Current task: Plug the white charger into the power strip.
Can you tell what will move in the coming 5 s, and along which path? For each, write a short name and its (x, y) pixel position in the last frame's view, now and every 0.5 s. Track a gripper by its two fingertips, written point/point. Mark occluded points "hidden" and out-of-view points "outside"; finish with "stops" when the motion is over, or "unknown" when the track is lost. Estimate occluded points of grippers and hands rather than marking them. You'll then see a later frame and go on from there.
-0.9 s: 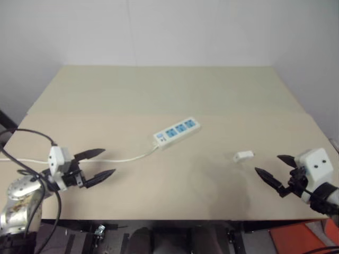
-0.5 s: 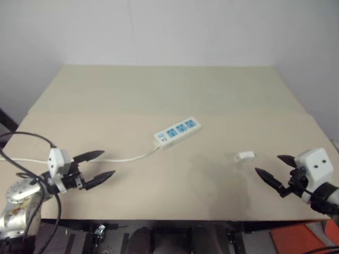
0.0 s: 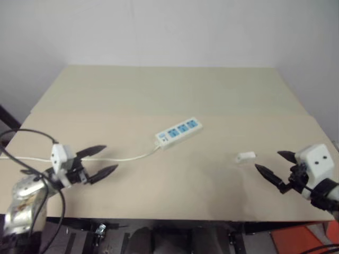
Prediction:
white power strip with blue sockets: (179, 132) (179, 132) (179, 132) (180, 133) (182, 136) (186, 146) (190, 157) (191, 158) (190, 159) (190, 159) (190, 162)
white charger: (245, 157) (245, 157) (245, 157) hidden hidden (245, 157) (245, 157) (245, 157) (243, 155) (232, 146) (207, 146)
left gripper: (107, 146)/(119, 165) (146, 123)/(156, 139) (159, 130)/(167, 146) (167, 131)/(176, 146) (167, 133)/(175, 147) (170, 139)/(176, 155) (173, 149)/(177, 167) (174, 150)/(177, 168) (173, 151)/(177, 169) stops
right gripper: (254, 164)/(277, 152) (229, 146)/(249, 130) (211, 150)/(231, 135) (206, 149)/(226, 136) (208, 151)/(227, 136) (221, 158)/(233, 133) (237, 170)/(241, 133) (239, 168)/(237, 139) (237, 163)/(235, 148) (224, 153)/(224, 141) (199, 149)/(200, 139)

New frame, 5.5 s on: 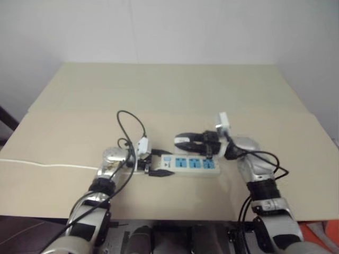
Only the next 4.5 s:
white charger: (182, 146) (182, 149) (181, 148) (182, 151) (183, 154) (181, 155) stops
left gripper: (173, 153)/(175, 173) (173, 153)/(175, 173) (173, 153)/(175, 173) (173, 154)/(175, 173) (173, 154)/(175, 174) (172, 154)/(174, 174) (171, 154)/(173, 174) (162, 139)/(163, 162) (124, 147)/(126, 170) (110, 150)/(112, 174)
right gripper: (174, 144)/(175, 136) (175, 148)/(175, 140) (174, 148)/(174, 140) (174, 150)/(175, 142) (175, 154)/(176, 145) (174, 157)/(176, 147) (178, 165)/(180, 148) (184, 171)/(186, 150) (228, 175)/(229, 152) (245, 179)/(245, 155)

